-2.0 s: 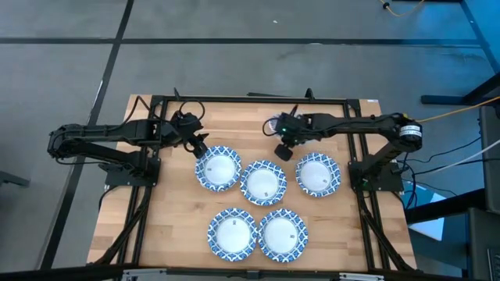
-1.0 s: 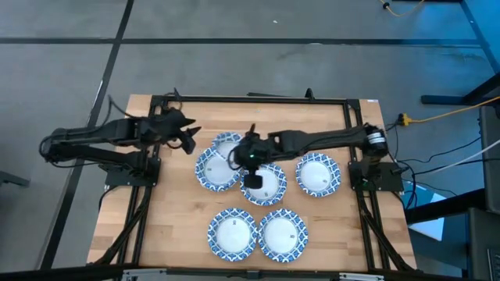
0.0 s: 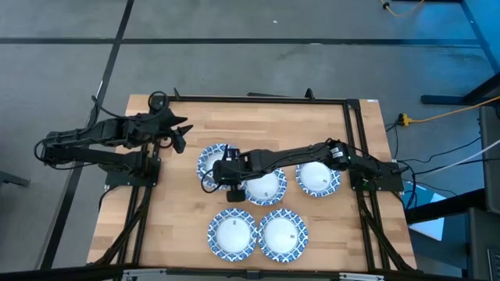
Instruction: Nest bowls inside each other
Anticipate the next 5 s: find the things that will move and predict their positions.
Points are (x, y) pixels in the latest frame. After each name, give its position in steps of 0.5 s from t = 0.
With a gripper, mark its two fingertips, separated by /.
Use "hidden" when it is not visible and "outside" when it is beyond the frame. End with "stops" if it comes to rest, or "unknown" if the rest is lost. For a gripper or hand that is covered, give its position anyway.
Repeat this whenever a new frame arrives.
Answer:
robot's right gripper: (225, 177)/(225, 177) (223, 184)/(223, 181) (229, 184)/(228, 175) (241, 174)/(240, 165) (259, 170)/(260, 162) (262, 173)/(263, 165) (270, 164)/(272, 156) (274, 169)/(277, 162) (273, 172)/(276, 165) (273, 168)/(273, 168) (268, 156)/(268, 156)

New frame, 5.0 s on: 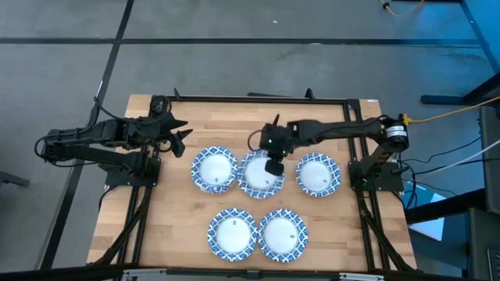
blue patterned paper bowl: (260, 174) (234, 154) (220, 166) (216, 167) stops
robot's right gripper: (268, 156)/(268, 156) (246, 136)/(246, 135) (230, 148)/(230, 148) (218, 151)/(218, 151) (220, 150)/(220, 149) (224, 149)/(225, 141) (246, 149)/(247, 141) (273, 151)/(275, 144) (308, 157)/(313, 151) (322, 162)/(328, 157) (328, 161)/(335, 157)

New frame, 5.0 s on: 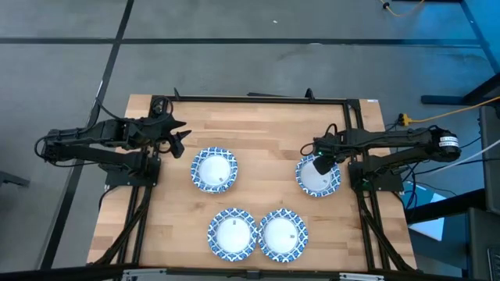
blue patterned paper bowl: (214, 169) (214, 169) (214, 169) (214, 169) (214, 169) (214, 169) (214, 169) (214, 169) (215, 170) (222, 169) (237, 169)
blue patterned paper bowl: (214, 170) (214, 170) (214, 170) (214, 170) (214, 170) (214, 170) (214, 170) (214, 170) (215, 171) (222, 171) (237, 170)
blue patterned paper bowl: (214, 169) (214, 169) (214, 169) (214, 169) (214, 169) (214, 169) (214, 169) (214, 169) (215, 169) (222, 169) (237, 169)
blue patterned paper bowl: (318, 174) (317, 175) (312, 174) (293, 164) (269, 156) (236, 163) (221, 169) (216, 169) (217, 169) (224, 167) (239, 168)
robot's right gripper: (328, 161)/(335, 157) (330, 167)/(336, 163) (330, 168)/(332, 167) (311, 163)/(311, 162) (284, 144)/(284, 144) (243, 148)/(243, 148) (232, 153)/(232, 153) (225, 153)/(225, 153) (226, 153)/(226, 153) (235, 151)/(235, 151) (253, 154)/(253, 154)

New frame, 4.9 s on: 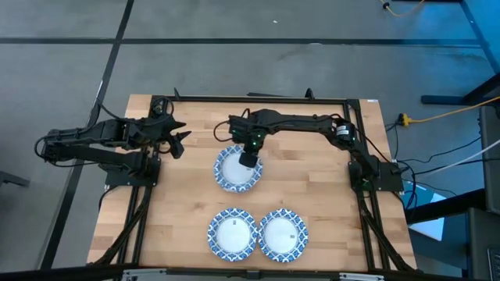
blue patterned paper bowl: (282, 235) (282, 235) (282, 235) (282, 235) (282, 235) (282, 235) (282, 235) (282, 234) (281, 229) (273, 216) (246, 178)
robot's right gripper: (250, 153)/(250, 153) (253, 155)/(253, 154) (238, 150)/(240, 142) (247, 138)/(249, 127) (266, 163)/(268, 153) (279, 201)/(280, 192) (285, 211)/(285, 202) (289, 218)/(288, 210) (289, 215)/(289, 215) (280, 200)/(280, 200) (260, 155)/(260, 155)

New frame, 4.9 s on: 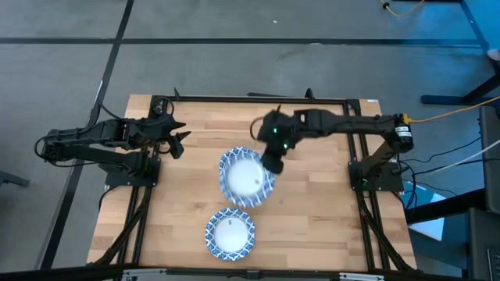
blue patterned paper bowl: (247, 179) (243, 175) (239, 170) stops
robot's left gripper: (186, 125)/(190, 132) (186, 125)/(190, 132) (184, 126)/(189, 133) (184, 126)/(189, 133) (184, 126)/(189, 133) (186, 129)/(190, 136) (189, 130)/(193, 138) (198, 144)/(201, 152) (202, 160)/(204, 168) (205, 179)/(206, 187) (207, 183)/(208, 192)
robot's right gripper: (261, 162)/(261, 162) (254, 156)/(254, 156) (253, 155)/(253, 155) (255, 154)/(255, 153) (254, 145)/(258, 138) (246, 133)/(248, 123) (262, 176)/(261, 166) (279, 191)/(278, 187) (288, 181)/(289, 176) stops

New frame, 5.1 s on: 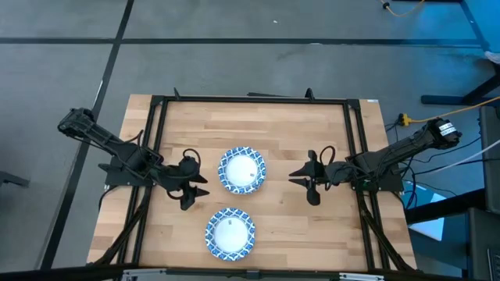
blue patterned paper bowl: (230, 234) (230, 234) (230, 234) (230, 234) (230, 234) (230, 234) (227, 236) (238, 212) (242, 172) (246, 169) (245, 170)
robot's left gripper: (208, 182)/(209, 193) (209, 182)/(211, 193) (210, 195)/(213, 207) (211, 207)/(216, 217) (213, 212)/(218, 221) (213, 213)/(218, 220) (215, 217)/(216, 219) (220, 207)/(220, 207) (223, 161)/(223, 161) stops

